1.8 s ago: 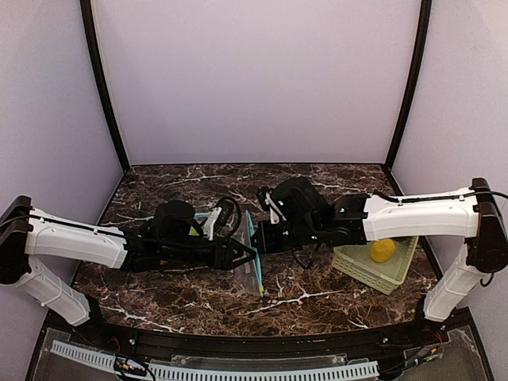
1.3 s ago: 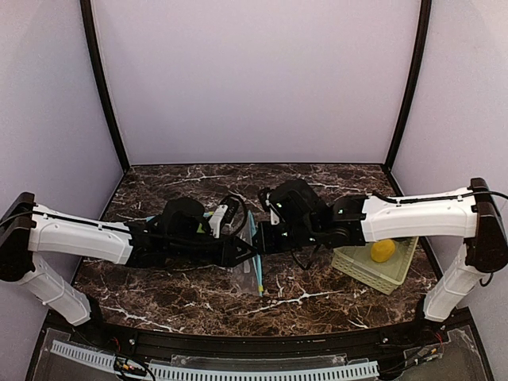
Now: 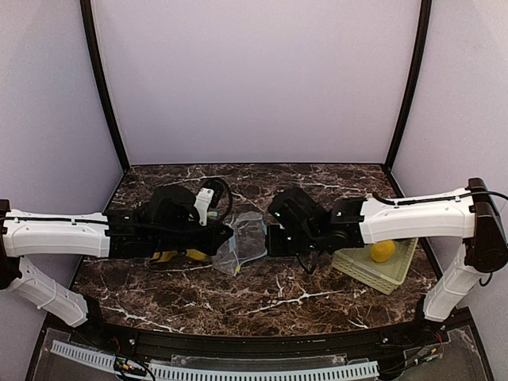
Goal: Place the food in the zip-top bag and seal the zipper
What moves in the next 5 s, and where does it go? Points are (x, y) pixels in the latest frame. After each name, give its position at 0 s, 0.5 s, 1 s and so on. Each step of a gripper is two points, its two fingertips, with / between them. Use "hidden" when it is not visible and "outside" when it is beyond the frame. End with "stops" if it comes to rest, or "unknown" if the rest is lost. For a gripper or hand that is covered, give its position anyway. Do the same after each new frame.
clear zip-top bag with blue zipper: (240, 244) (244, 231) (241, 234) (238, 237) (235, 240) (235, 240) (238, 239) (249, 238) (254, 250) (246, 256) (234, 255)
yellow lemon: (383, 249) (383, 249) (382, 250) (381, 251) (380, 251) (381, 241) (365, 227) (303, 233) (264, 237) (257, 239) (258, 245)
left gripper: (233, 233)/(233, 230) (234, 227)/(233, 224) (234, 230)/(233, 227) (233, 234)/(233, 231) (233, 237)/(233, 234) (233, 237)/(234, 234) (235, 237)/(236, 235) (244, 237)/(245, 234) (249, 243)/(249, 240) (247, 249)/(247, 246) (246, 249)/(246, 245)
right gripper: (265, 242)/(265, 238) (267, 236)/(270, 230) (308, 243)/(306, 236) (350, 250)/(343, 241) (385, 255)/(372, 245) (380, 243)/(377, 233) (358, 225)/(365, 218) (292, 231)/(303, 226) (254, 235)/(264, 230) (246, 236)/(255, 231) (246, 242)/(255, 237)

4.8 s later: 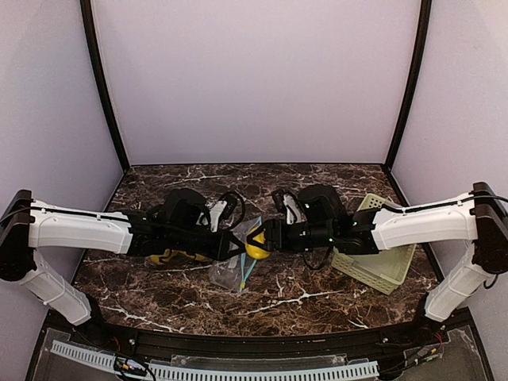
clear zip-top bag with blue zipper: (237, 257) (229, 252) (236, 248) (244, 244) (244, 240) (236, 234) (231, 230) (229, 229) (226, 236) (232, 246) (234, 249)
yellow lemon: (259, 243) (258, 248) (304, 233) (361, 233) (366, 255) (367, 259) stops
left gripper: (245, 251)/(245, 248) (248, 245)/(248, 242) (243, 245)/(243, 241) (239, 244)/(239, 241) (239, 242)/(239, 239) (235, 235)/(235, 232) (231, 230)/(231, 227) (230, 228)/(230, 225) (213, 240)/(213, 236) (223, 215)/(224, 211) (224, 220)/(224, 217)
right gripper: (247, 240)/(256, 235) (246, 245)/(254, 239) (295, 229)/(304, 224) (355, 231)/(361, 224) (366, 255)/(358, 246) (345, 233)/(340, 224) (265, 238)/(263, 231) (234, 239)/(234, 235) (238, 242)/(238, 238) (245, 253)/(244, 250) (245, 257)/(244, 254)

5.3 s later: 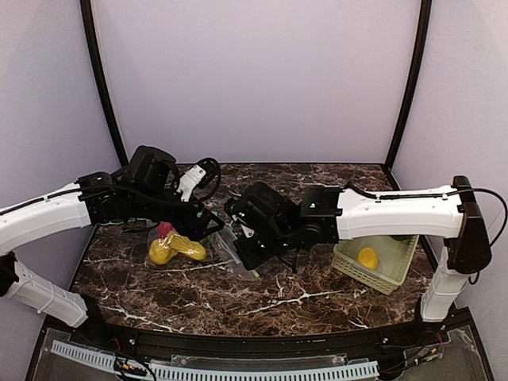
clear zip-top bag with blue zipper: (234, 250) (232, 253) (233, 251) (231, 249) (227, 250) (226, 252) (228, 252) (228, 252) (228, 252) (235, 257) (250, 265)
yellow lemon: (367, 259) (367, 259) (367, 259) (367, 259) (367, 259) (367, 259) (367, 259) (367, 259) (368, 259) (353, 252) (324, 240)
left gripper: (223, 227)/(224, 223) (221, 228)/(217, 217) (219, 225)/(218, 219) (217, 223)/(218, 220) (213, 224)/(214, 222) (213, 225)/(214, 223) (214, 228)/(215, 225) (214, 227)/(215, 225) (214, 228)/(215, 225) (221, 232)/(221, 230) (233, 240)/(233, 238)
right gripper: (244, 259)/(243, 256) (244, 261)/(243, 258) (244, 262)/(243, 259) (245, 261)/(245, 258) (258, 256)/(251, 245) (328, 244)/(323, 233) (370, 257)/(357, 249) (371, 261)/(358, 254) (373, 261)/(360, 255) (356, 253)/(349, 247) (323, 238)/(327, 234)

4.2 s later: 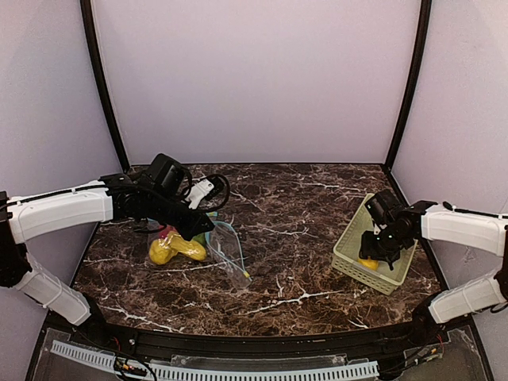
clear zip-top bag with blue zipper: (228, 252) (242, 260) (256, 268) (260, 273) (260, 275) (259, 272) (258, 270) (257, 267) stops
yellow lemon: (368, 259) (340, 247) (311, 234) (265, 248) (253, 253) (260, 280) (260, 279) (260, 276) (262, 275) (263, 276) (265, 277)
left gripper: (214, 228)/(215, 225) (226, 236)/(227, 233) (238, 244)/(239, 241) (241, 249)/(242, 246) (240, 250)/(241, 248) (240, 251)/(241, 248) (240, 248)/(240, 246) (238, 245)/(239, 242) stops
right gripper: (373, 261)/(361, 255) (341, 246)/(339, 241) (308, 231)/(317, 228) (260, 249)/(271, 243) (246, 255)/(259, 248) (248, 265)/(259, 260) (258, 267)/(247, 251) (254, 270)/(246, 256) (253, 272)/(245, 262) (252, 273)/(245, 263) (251, 260)/(245, 247)

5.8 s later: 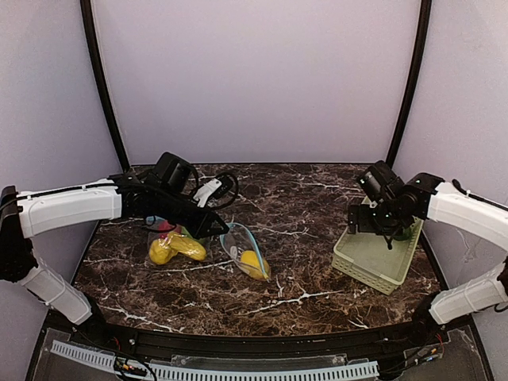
dark green avocado: (400, 231) (399, 230) (397, 228) (391, 226) (383, 225) (381, 223) (379, 220) stops
right gripper: (352, 234)/(349, 222) (379, 231)/(371, 222) (399, 231)/(384, 223) (397, 230)/(381, 223) (389, 229)/(373, 223) (387, 228)/(370, 222) (384, 225)/(367, 219) (384, 221)/(370, 215) (384, 218)/(376, 210) (381, 221)/(376, 211) (385, 222)/(374, 215)

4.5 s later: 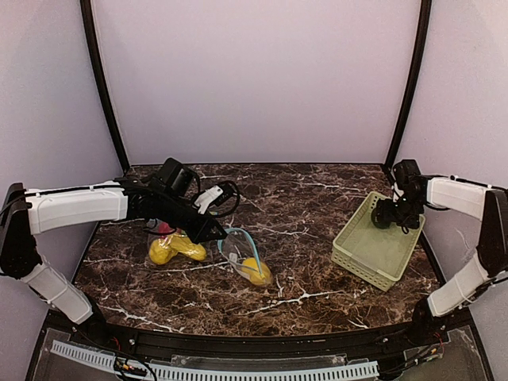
dark green avocado: (382, 217) (382, 218) (381, 202) (341, 212) (269, 235) (237, 242) (240, 248) (242, 253) stops
right gripper: (381, 221)/(376, 211) (385, 222)/(374, 215) (381, 206)/(376, 198) (338, 218)/(342, 207) (267, 243)/(271, 231) (236, 250)/(237, 238) (238, 256)/(237, 243) (238, 262)/(234, 247) (249, 266)/(244, 248) (257, 271)/(252, 254) (251, 267)/(247, 254)

